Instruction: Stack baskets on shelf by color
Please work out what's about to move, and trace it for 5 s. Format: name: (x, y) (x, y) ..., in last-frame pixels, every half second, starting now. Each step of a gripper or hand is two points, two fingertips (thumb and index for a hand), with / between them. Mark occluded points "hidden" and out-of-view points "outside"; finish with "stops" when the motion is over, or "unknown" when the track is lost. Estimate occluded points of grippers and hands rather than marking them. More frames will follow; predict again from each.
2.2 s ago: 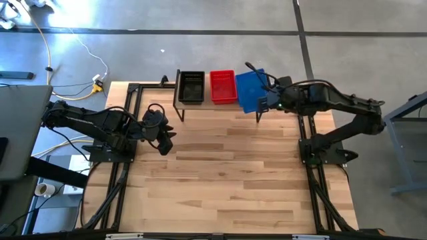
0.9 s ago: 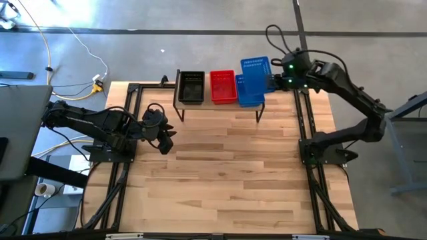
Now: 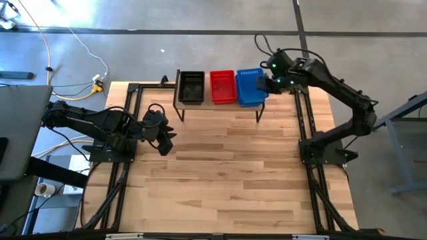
robot's left gripper: (174, 130)/(176, 134) (174, 130)/(176, 134) (173, 128)/(176, 133) (182, 118)/(185, 122) (188, 101)/(191, 104) (186, 94)/(189, 98) stops
robot's right gripper: (264, 91)/(264, 91) (261, 89)/(261, 89) (260, 89)/(263, 89) (253, 89)/(257, 88) (243, 90)/(246, 87) (228, 99)/(228, 94) (223, 102)/(224, 98) (224, 101)/(225, 97) (221, 103)/(222, 98) (218, 102)/(219, 99) (216, 101)/(216, 100)

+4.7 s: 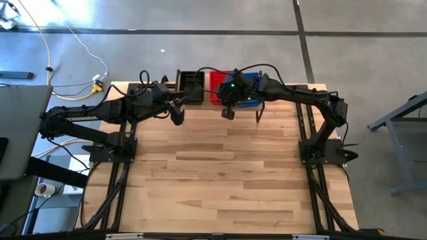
robot's right gripper: (218, 101)/(218, 99) (216, 101)/(216, 100) (217, 102)/(217, 101) (217, 103)/(217, 102) (218, 104)/(219, 99) (229, 85)/(232, 80) (244, 78)/(248, 74) (255, 75)/(259, 72) (234, 88)/(238, 87) (228, 94)/(232, 93) (231, 95)/(235, 95)

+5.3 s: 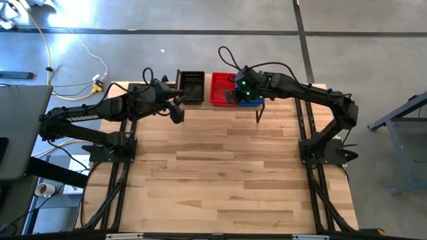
robot's left gripper: (183, 92)/(187, 96) (183, 92)/(187, 96) (183, 91)/(187, 96) (183, 91)/(187, 96) (183, 91)/(187, 96) (183, 91)/(187, 96) (183, 91)/(187, 96) (183, 91)/(187, 96) (183, 91)/(187, 96) (174, 98)/(176, 102) (169, 111)/(170, 116)
robot's right gripper: (231, 96)/(236, 95) (231, 95)/(236, 94) (230, 96)/(235, 95) (230, 93)/(234, 92) (227, 91)/(231, 90) (225, 101)/(229, 100) (224, 102)/(228, 101) (226, 100)/(231, 99) (225, 97)/(229, 95) (229, 96)/(232, 92) (234, 93)/(237, 89)

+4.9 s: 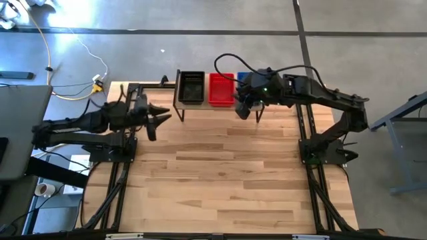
robot's left gripper: (171, 109)/(172, 114) (161, 116)/(162, 121) (167, 124)/(167, 128) stops
robot's right gripper: (233, 95)/(235, 90) (244, 77)/(247, 72) (262, 79)/(265, 74) (296, 88)/(299, 83) (291, 110)/(292, 105) (275, 125)/(275, 120) (271, 131)/(271, 127) (267, 130)/(267, 126) stops

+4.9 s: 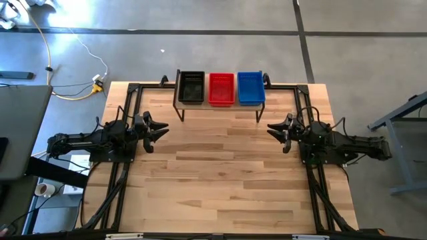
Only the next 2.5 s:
human hand: (5, 235)/(7, 229) (7, 236)/(9, 231) (7, 236)/(9, 231) (7, 236)/(9, 231) (13, 231)/(10, 224) (17, 228)/(11, 220)

